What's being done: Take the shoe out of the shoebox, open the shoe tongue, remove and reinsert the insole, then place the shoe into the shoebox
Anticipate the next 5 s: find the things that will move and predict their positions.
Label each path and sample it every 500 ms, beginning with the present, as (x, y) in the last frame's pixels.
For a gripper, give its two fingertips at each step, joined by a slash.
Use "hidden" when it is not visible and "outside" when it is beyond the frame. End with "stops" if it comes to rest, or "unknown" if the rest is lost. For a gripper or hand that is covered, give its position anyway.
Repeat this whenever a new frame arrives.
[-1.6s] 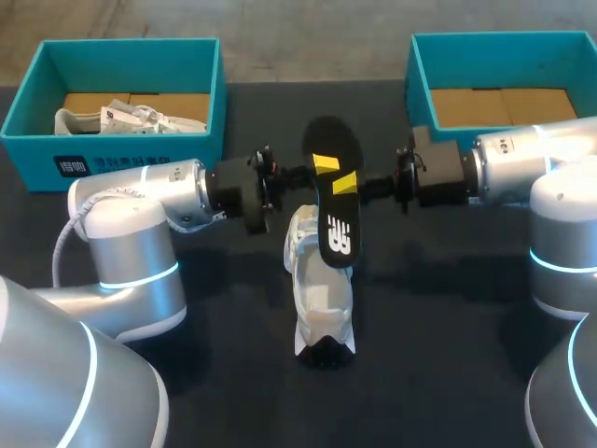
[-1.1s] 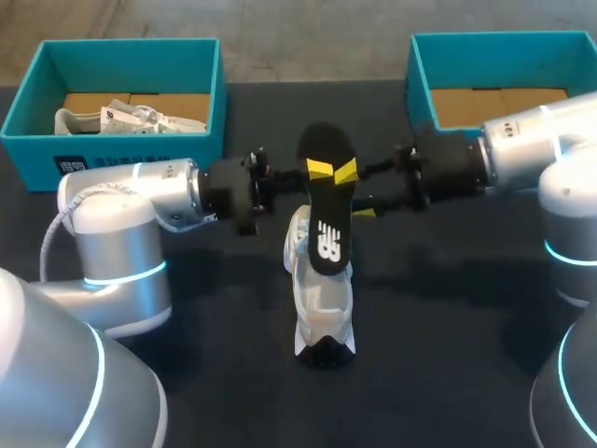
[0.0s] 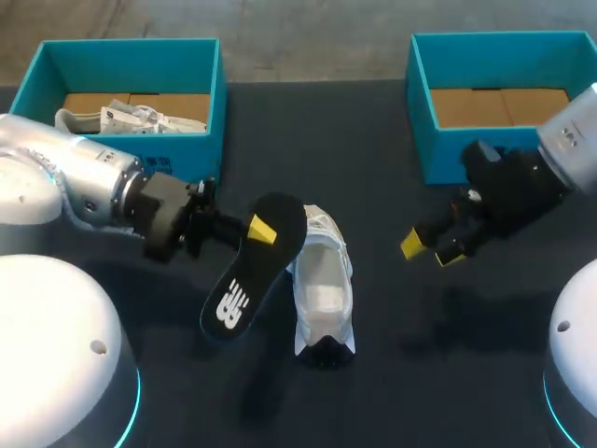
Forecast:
black insole with blue underside: (257, 265) (258, 280) (259, 296) (261, 299) (263, 301) (270, 305) (275, 305) (277, 303) (282, 301) (290, 300) (298, 298)
robot's left gripper: (273, 240)/(272, 243) (274, 266)/(273, 269) (282, 277)/(281, 280) (285, 290)/(284, 293) (287, 297)/(286, 301) (295, 299)/(294, 303) (298, 303)/(297, 306) (296, 303)/(296, 307) (299, 299)/(299, 303) (307, 296)/(307, 300) (315, 297)/(315, 301)
robot's right gripper: (406, 256)/(438, 261) (408, 270)/(438, 268) (404, 289)/(427, 268) (408, 328)/(418, 293) (399, 337)/(410, 299) (386, 340)/(398, 299) (372, 338)/(388, 298) (367, 339)/(381, 300) stops

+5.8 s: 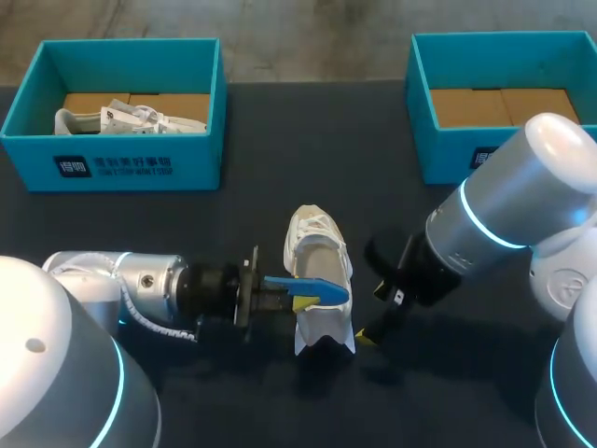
black insole with blue underside: (308, 290) (312, 287) (307, 294) (306, 300) (310, 298) (314, 295) (318, 296) (315, 295) (317, 300) (321, 307) (323, 304)

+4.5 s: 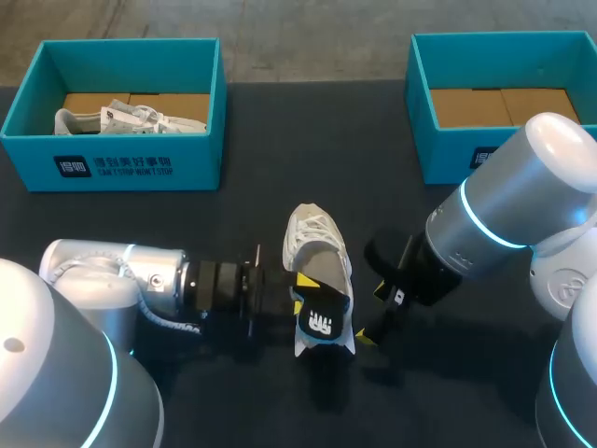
black insole with blue underside: (321, 307) (323, 304) (325, 301) (327, 298) (326, 295) (321, 288) (317, 282) (317, 278) stops
robot's left gripper: (318, 288)/(317, 302) (318, 289)/(316, 304) (327, 290)/(325, 303) (334, 296)/(333, 300) (334, 298)/(333, 301) (329, 296)/(329, 299) (325, 292)/(324, 296) (324, 287)/(324, 291) (330, 283)/(328, 294) (337, 285)/(336, 296) (338, 293)/(338, 297)

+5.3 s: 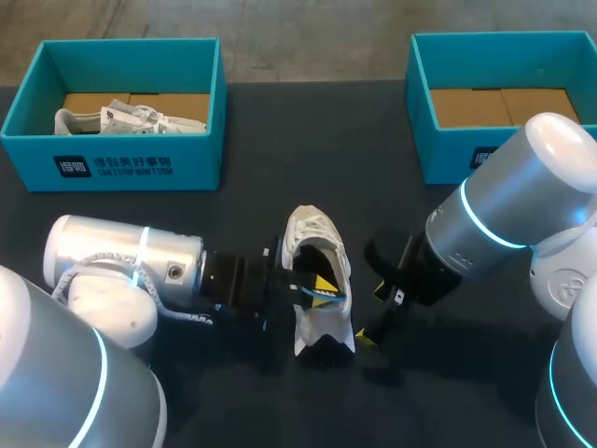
white sneaker: (319, 285) (319, 285) (319, 285) (315, 286) (315, 286) (315, 286) (315, 286) (313, 286) (308, 287) stops
robot's left gripper: (335, 292)/(335, 295) (331, 287)/(330, 290) (331, 286)/(331, 293) (326, 283)/(325, 298) (327, 289)/(325, 303) (331, 294)/(331, 298) (328, 290)/(327, 294) (331, 287)/(330, 304) (323, 294)/(322, 306) (322, 297)/(321, 301) (324, 293)/(324, 296)

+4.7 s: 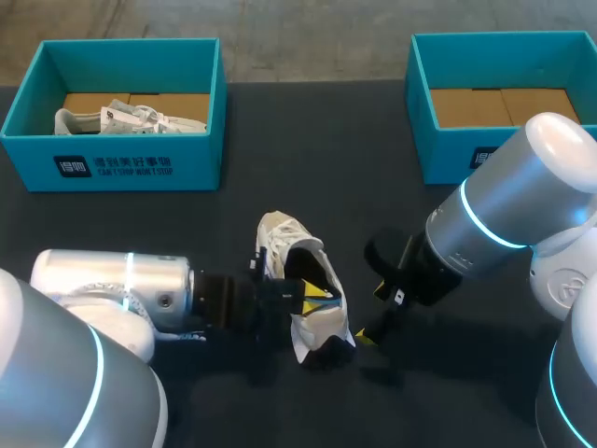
robot's left gripper: (324, 296)/(324, 299) (325, 292)/(324, 295) (325, 290)/(324, 300) (324, 298)/(324, 301) (322, 296)/(322, 299) (322, 288)/(320, 303) (309, 280)/(306, 297) (290, 259)/(284, 275) (281, 259)/(271, 272) (290, 272)/(276, 281) (303, 279)/(289, 285)
robot's right gripper: (363, 339)/(378, 300) (363, 339)/(378, 300) (363, 339)/(378, 300) (363, 339)/(378, 300) (363, 339)/(378, 300) (363, 339)/(378, 300) (363, 339)/(378, 300) (363, 339)/(379, 299) (387, 330)/(396, 287) (435, 316)/(439, 274) (477, 309)/(479, 267)

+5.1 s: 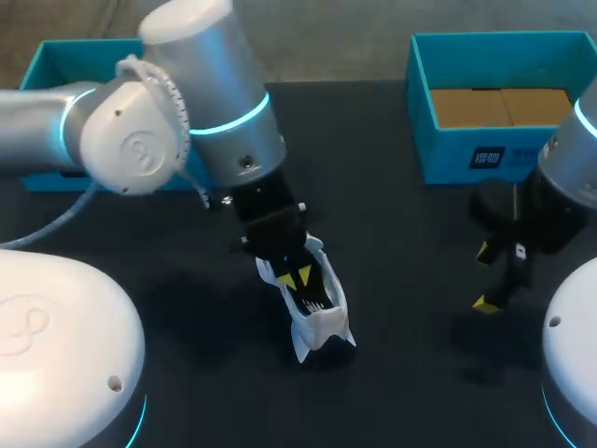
robot's left gripper: (303, 281)/(294, 284) (302, 281)/(302, 282) (304, 292)/(303, 292) (304, 307)/(303, 307) (303, 322)/(302, 322) (309, 327)/(309, 327) (316, 322)/(315, 322) (318, 335)/(317, 335) (318, 318)/(317, 319) (313, 321)/(313, 321) (321, 305)/(320, 306)

